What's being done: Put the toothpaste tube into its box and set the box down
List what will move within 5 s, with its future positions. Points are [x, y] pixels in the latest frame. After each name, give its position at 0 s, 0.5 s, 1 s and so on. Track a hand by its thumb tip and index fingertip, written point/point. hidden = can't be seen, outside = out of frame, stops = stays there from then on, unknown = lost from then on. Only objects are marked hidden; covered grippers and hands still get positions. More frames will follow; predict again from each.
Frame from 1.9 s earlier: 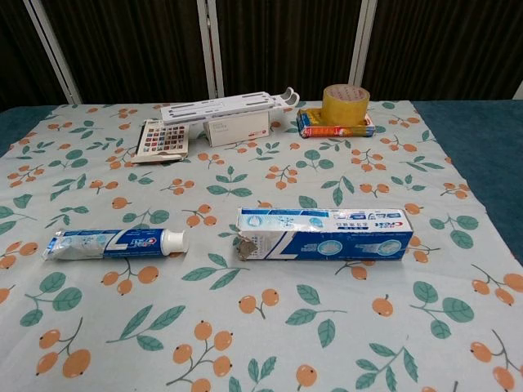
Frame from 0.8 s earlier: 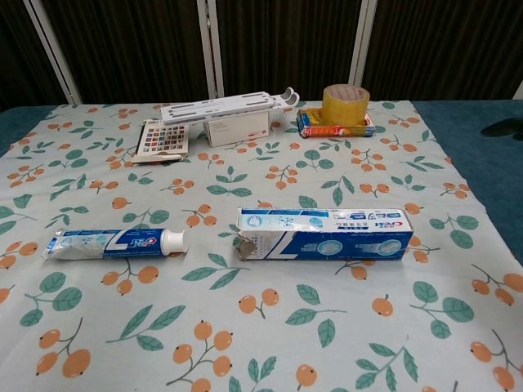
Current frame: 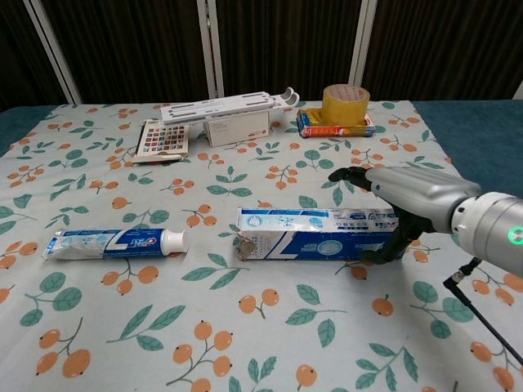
blue and white toothpaste box: [324, 234] [324, 234] [333, 225] [374, 184] [404, 163] [419, 156] [418, 153] [417, 154] [423, 151] [442, 138] [454, 133]
toothpaste tube: [117, 243] [117, 243] [117, 243] [117, 243] [117, 243] [118, 244] [119, 245] [119, 245] [119, 239] [126, 175] [168, 64]
left robot hand: outside outside outside [0, 204]/[28, 182] [55, 222]/[75, 201] [107, 234]/[120, 221] [101, 245]/[120, 218] [93, 257]/[114, 220] [99, 253]/[109, 224] [108, 186]/[111, 161] [145, 71]/[154, 41]
right robot hand: [360, 255]/[328, 178] [339, 255]/[320, 207] [339, 244]/[330, 198] [378, 206]/[370, 157] [406, 185]/[400, 136] [419, 178]/[414, 128] [417, 177]/[414, 125] [416, 178]/[413, 126] [423, 175]/[420, 123] [446, 163]/[450, 110] [462, 160]/[470, 105]

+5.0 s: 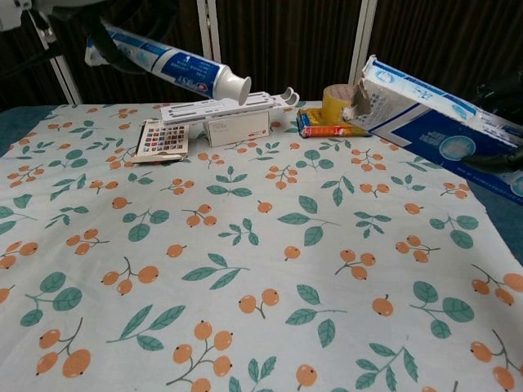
blue and white toothpaste box: [454, 133] [446, 132] [445, 132] [448, 126] [451, 118] [447, 93] [452, 54] [486, 23] [507, 20] hidden hidden
toothpaste tube: [168, 64] [207, 34] [219, 43] [251, 42] [287, 44] [329, 26] hidden hidden hidden hidden hidden
left robot hand: [145, 71]/[154, 41] [181, 37]/[195, 5] [195, 47]/[206, 16] [223, 45]/[235, 13] [259, 46]/[270, 13] [303, 23]/[318, 6] outside outside outside outside [0, 127]/[18, 110]
right robot hand: [462, 160]/[470, 105] [452, 158]/[458, 104] [451, 160]/[458, 104] [456, 155]/[465, 98] [461, 148]/[469, 90] [457, 124]/[472, 67] [452, 74]/[481, 24] [476, 16]/[507, 0] [500, 2]/[521, 0] outside outside

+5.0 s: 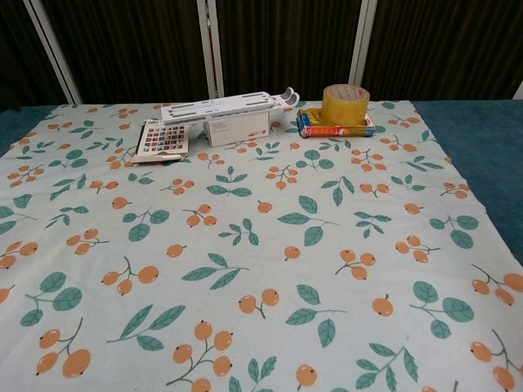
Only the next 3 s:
blue and white toothpaste box: hidden hidden [519, 84] [489, 188] [414, 252] stops
left robot hand: [0, 127]/[18, 110] [0, 170]/[9, 150] [0, 187]/[3, 164] outside [0, 200]/[5, 179] outside outside
right robot hand: outside outside [515, 98]/[507, 72] [422, 185]/[421, 176] [337, 251]/[322, 206] [336, 242]/[328, 155] outside

